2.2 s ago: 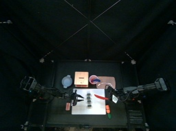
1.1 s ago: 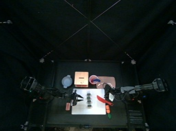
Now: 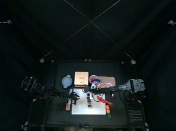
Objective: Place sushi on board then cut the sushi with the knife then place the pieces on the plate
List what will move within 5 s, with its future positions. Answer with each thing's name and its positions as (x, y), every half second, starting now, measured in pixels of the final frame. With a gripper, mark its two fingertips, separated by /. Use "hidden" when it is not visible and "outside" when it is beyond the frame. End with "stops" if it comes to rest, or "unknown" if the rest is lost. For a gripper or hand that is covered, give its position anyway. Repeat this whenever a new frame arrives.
sushi roll piece: (89, 95) (89, 95) (89, 95) (89, 95) (89, 94) (94, 92) (100, 87) (102, 84) stops
right gripper: (89, 93)/(89, 97) (88, 93)/(89, 97) (88, 93)/(88, 97) (88, 93)/(88, 96) (89, 93)/(89, 96) (94, 91)/(94, 93) (100, 86)/(99, 88) (102, 83)/(101, 85) (103, 82)/(102, 84) (103, 82)/(102, 85) (100, 87)/(99, 90)

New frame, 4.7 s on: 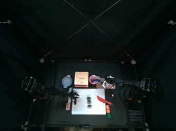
sushi roll piece: (89, 98) (89, 98) (89, 98) (89, 98) (89, 98) (89, 97) (98, 93) (105, 87) (107, 85) stops
right gripper: (103, 81)/(102, 85) (98, 90)/(98, 93) (92, 95)/(92, 98) (89, 97)/(90, 100) (89, 97)/(89, 99) (89, 96)/(89, 99) (98, 92)/(97, 94) (105, 86)/(104, 88) (107, 83)/(106, 86) (103, 87)/(102, 89) (92, 97)/(93, 100)

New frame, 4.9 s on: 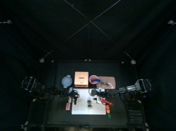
sushi roll piece: (89, 101) (89, 101) (89, 101) (90, 100) (96, 95) (105, 88) (109, 84) stops
right gripper: (93, 96)/(93, 99) (89, 100)/(90, 103) (89, 100)/(89, 103) (90, 99)/(90, 102) (96, 94)/(96, 97) (105, 87)/(104, 89) (110, 83)/(108, 85) (109, 83)/(107, 86) (100, 92)/(100, 95) (91, 102)/(92, 105) (90, 104)/(91, 107)

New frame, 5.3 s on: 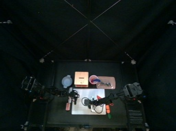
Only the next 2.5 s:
sushi roll piece: (89, 106) (92, 105) (101, 94) (110, 83) (113, 80) (112, 81)
right gripper: (89, 105)/(90, 107) (91, 104)/(92, 106) (101, 93)/(100, 95) (110, 82)/(109, 84) (113, 79)/(112, 81) (112, 79)/(111, 82)

